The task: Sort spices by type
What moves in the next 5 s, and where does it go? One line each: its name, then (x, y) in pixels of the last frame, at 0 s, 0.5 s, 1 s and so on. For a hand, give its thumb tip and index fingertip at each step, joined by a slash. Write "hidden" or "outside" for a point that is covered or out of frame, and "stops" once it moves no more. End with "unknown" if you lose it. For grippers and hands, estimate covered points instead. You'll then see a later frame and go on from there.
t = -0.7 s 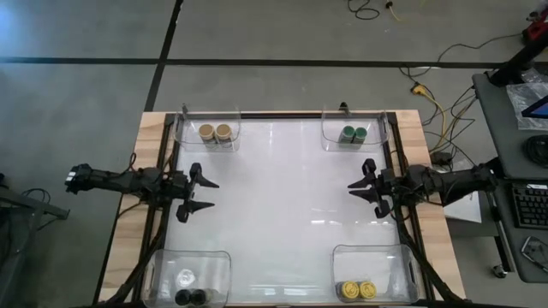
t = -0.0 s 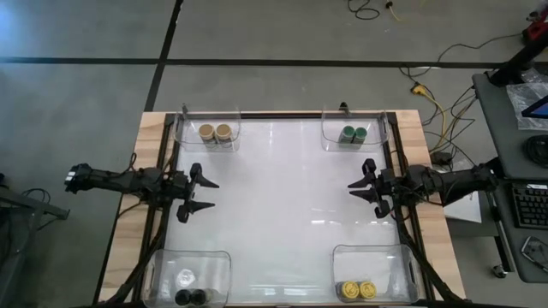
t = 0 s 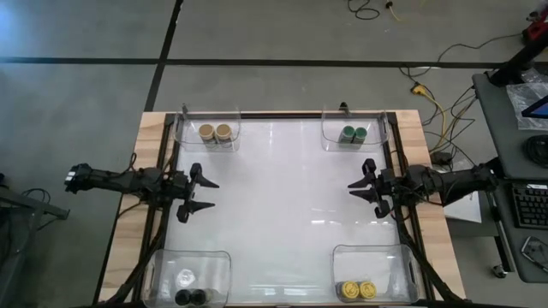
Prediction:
human hand: outside outside outside outside outside (532, 284)/(535, 271) (532, 282)/(534, 271) (515, 286)/(517, 275) (512, 287)/(515, 275) (509, 289)/(515, 276) outside

